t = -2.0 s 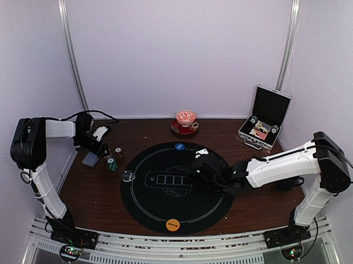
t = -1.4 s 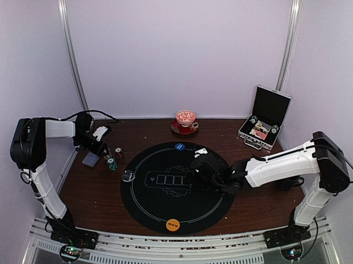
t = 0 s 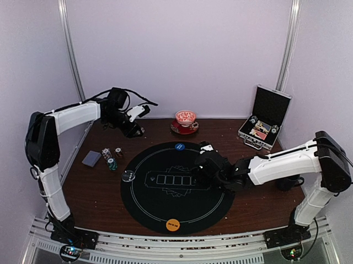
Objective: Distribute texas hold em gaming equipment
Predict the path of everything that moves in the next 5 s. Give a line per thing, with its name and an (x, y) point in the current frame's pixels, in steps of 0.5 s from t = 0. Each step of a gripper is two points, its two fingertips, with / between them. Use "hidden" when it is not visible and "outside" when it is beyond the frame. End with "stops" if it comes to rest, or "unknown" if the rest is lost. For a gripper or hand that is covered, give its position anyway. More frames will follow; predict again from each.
blue and white poker chip: (141, 131) (172, 136) (170, 145) stops
robot's left gripper: (137, 130)/(141, 135) (169, 134)/(173, 139) (169, 141)/(173, 147) (168, 143)/(172, 148) (168, 143)/(172, 148) (166, 140)/(174, 151) (153, 115)/(164, 129) (99, 132)/(112, 140) (102, 138)/(113, 144) (101, 145)/(111, 151) (101, 146)/(111, 151)
robot's right gripper: (195, 171)/(217, 163) (202, 165)/(224, 160) (202, 165)/(225, 160) (202, 165)/(225, 160) (202, 165)/(225, 160) (202, 165)/(225, 160) (202, 166)/(224, 160) (200, 168)/(222, 162) (199, 170)/(221, 163) stops

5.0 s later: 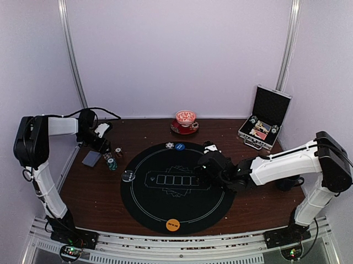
blue and white poker chip: (106, 151) (106, 151) (106, 151) (105, 149) (108, 145) (126, 150) (149, 163) (161, 177) (169, 193) (180, 208) (191, 218)
robot's left gripper: (101, 146)/(111, 151) (102, 148)/(110, 153) (103, 150)/(109, 153) (104, 150)/(109, 153) (103, 144)/(108, 147) (126, 144)/(130, 150) (150, 162)/(153, 170) (157, 171)/(159, 179) (167, 190)/(168, 198) (183, 204)/(182, 213) (192, 214)/(190, 223)
robot's right gripper: (197, 170)/(219, 164) (197, 170)/(219, 164) (197, 170)/(219, 164) (197, 170)/(219, 164) (198, 159)/(222, 155) (221, 150)/(245, 149) (272, 137)/(293, 144) (267, 142)/(286, 146) (271, 141)/(289, 146) stops

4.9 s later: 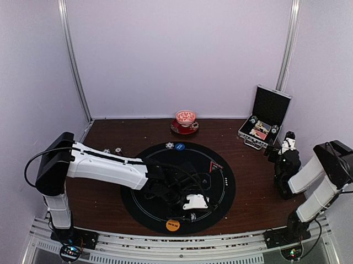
blue and white poker chip: (191, 217) (189, 220) (188, 223) (186, 226) stops
robot's left gripper: (192, 213)/(190, 222) (191, 216)/(190, 225) (188, 222)/(186, 231) (189, 221)/(185, 233) (192, 207)/(186, 231) (155, 129)/(162, 154) (100, 125)/(114, 138) (98, 135)/(112, 142) (101, 142)/(113, 147) (100, 147)/(110, 151) (102, 149)/(111, 153)

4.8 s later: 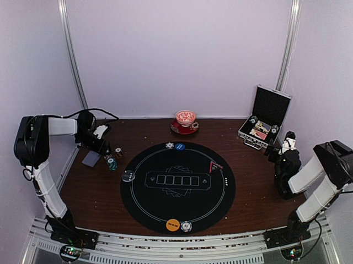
blue and white poker chip: (106, 152) (106, 152) (106, 152) (105, 149) (107, 149) (117, 166) (124, 180) (126, 185) stops
robot's left gripper: (101, 148)/(111, 153) (103, 150)/(110, 154) (104, 151)/(110, 153) (103, 147)/(108, 149) (102, 137)/(107, 141) (116, 161)/(120, 168) (124, 180)/(126, 186) (126, 182)/(128, 189) (126, 181)/(129, 189) (125, 180)/(129, 190) (121, 169)/(126, 183)

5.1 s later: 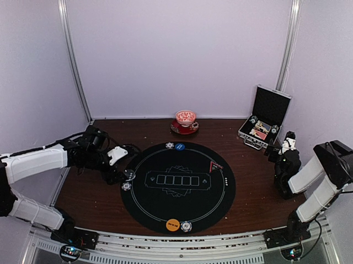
robot's left gripper: (120, 162)/(127, 179) (113, 149)/(124, 167) (96, 130)/(111, 142) (100, 132)/(114, 143) (104, 143)/(115, 156) (105, 149)/(114, 161) (105, 154)/(114, 166) (106, 158)/(114, 169) (108, 158)/(114, 167) stops
robot's right gripper: (271, 140)/(290, 146) (271, 125)/(289, 132) (244, 121)/(265, 125) (244, 133)/(263, 137) (232, 149)/(252, 150) (218, 162)/(240, 158) (222, 157)/(246, 154) stops

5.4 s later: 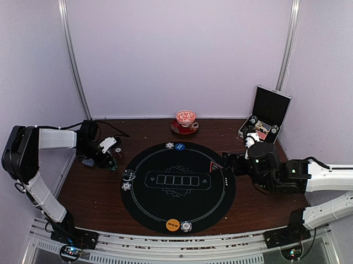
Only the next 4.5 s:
green poker chip: (111, 161) (110, 158) (126, 140) (149, 137) (158, 140) (161, 147) stops
robot's left gripper: (110, 160)/(114, 165) (108, 155)/(112, 160) (118, 135)/(122, 140) (149, 134)/(152, 139) (160, 140)/(163, 145) (161, 146)/(164, 151) (160, 145)/(164, 151) (160, 142)/(165, 151) (153, 134)/(161, 148) (121, 133)/(131, 146)

